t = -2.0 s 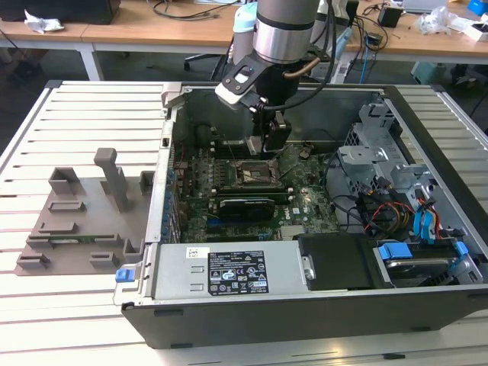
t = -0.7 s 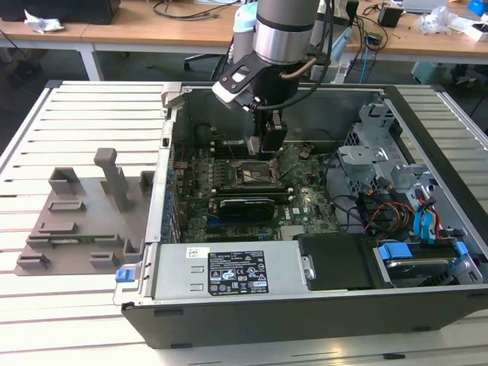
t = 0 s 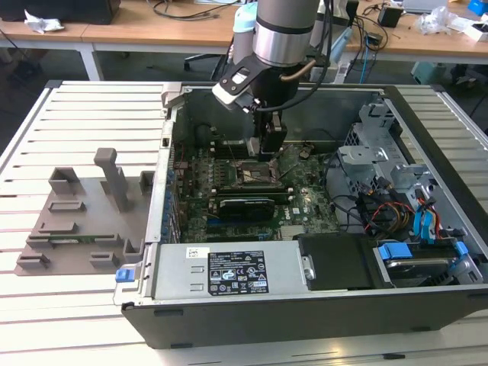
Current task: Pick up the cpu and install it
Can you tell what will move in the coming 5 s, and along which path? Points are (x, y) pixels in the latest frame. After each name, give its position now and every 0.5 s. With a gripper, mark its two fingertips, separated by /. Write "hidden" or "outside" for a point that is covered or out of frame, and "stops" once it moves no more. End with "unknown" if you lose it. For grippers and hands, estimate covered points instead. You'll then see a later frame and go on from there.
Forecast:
square silver CPU chip: (260, 146) (260, 147) (260, 148) (260, 149) (259, 150) (259, 150) (259, 152) (259, 153) stops
gripper: (263, 161)/(258, 144) (262, 162)/(258, 146) (262, 164)/(258, 147) (262, 165)/(258, 148) (262, 165)/(258, 148) (261, 165)/(257, 148) (261, 166)/(257, 150) (261, 168)/(257, 151) (261, 169)/(257, 153) stops

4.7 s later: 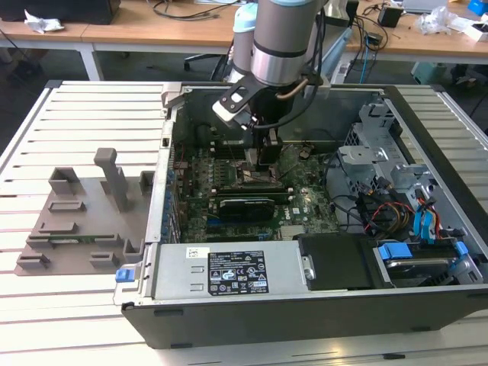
square silver CPU chip: (258, 156) (258, 157) (258, 158) (258, 159) (258, 160) (258, 161) (257, 162) (257, 163) (256, 165) stops
gripper: (260, 171)/(257, 154) (260, 172)/(256, 155) (260, 173)/(256, 156) (260, 174)/(256, 158) (260, 175)/(256, 159) (259, 175)/(256, 159) (259, 175)/(256, 159) (258, 175)/(255, 159) (258, 177)/(255, 161) (257, 180)/(255, 164) (257, 181)/(254, 166)

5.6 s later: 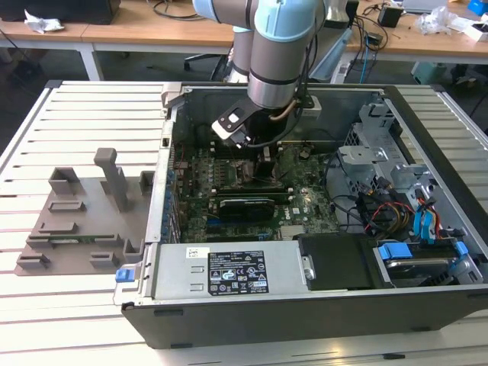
gripper: (257, 183)/(254, 167) (256, 183)/(254, 167) (257, 184)/(254, 167) (257, 184)/(254, 166) (257, 183)/(254, 165) (257, 181)/(254, 163) (257, 180)/(254, 162) (257, 178)/(254, 165) (255, 172)/(255, 172) stops

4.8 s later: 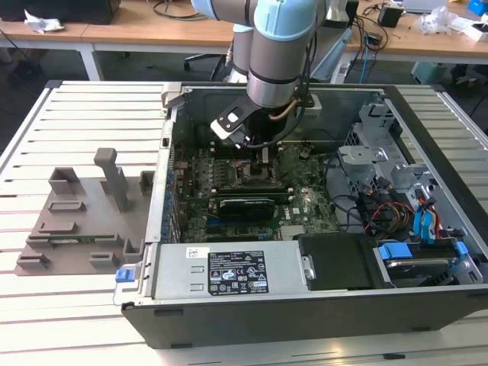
gripper: (255, 173)/(255, 173) (257, 174)/(257, 174) (259, 173)/(259, 172) (260, 169)/(260, 168) (260, 165)/(260, 164) (261, 161)/(261, 161) (261, 158)/(261, 158) (262, 155)/(262, 154) (263, 150)/(263, 149) (263, 145)/(263, 144) (264, 140)/(264, 139)

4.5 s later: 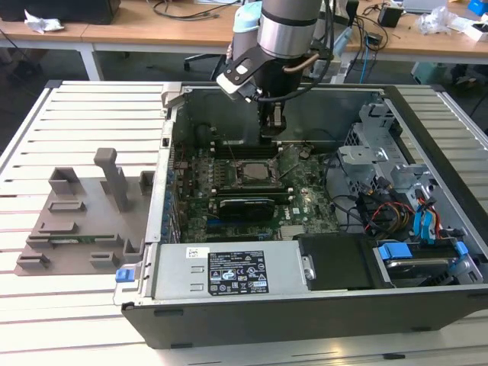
gripper: (263, 145)/(263, 144) (264, 140)/(264, 139) (265, 134)/(265, 133) (266, 129)/(266, 129) (266, 125)/(266, 125) (267, 120)/(267, 120) (268, 116)/(268, 115) (268, 111)/(268, 111) (268, 107)/(268, 107) (269, 107)/(269, 107) (274, 107)/(274, 107)

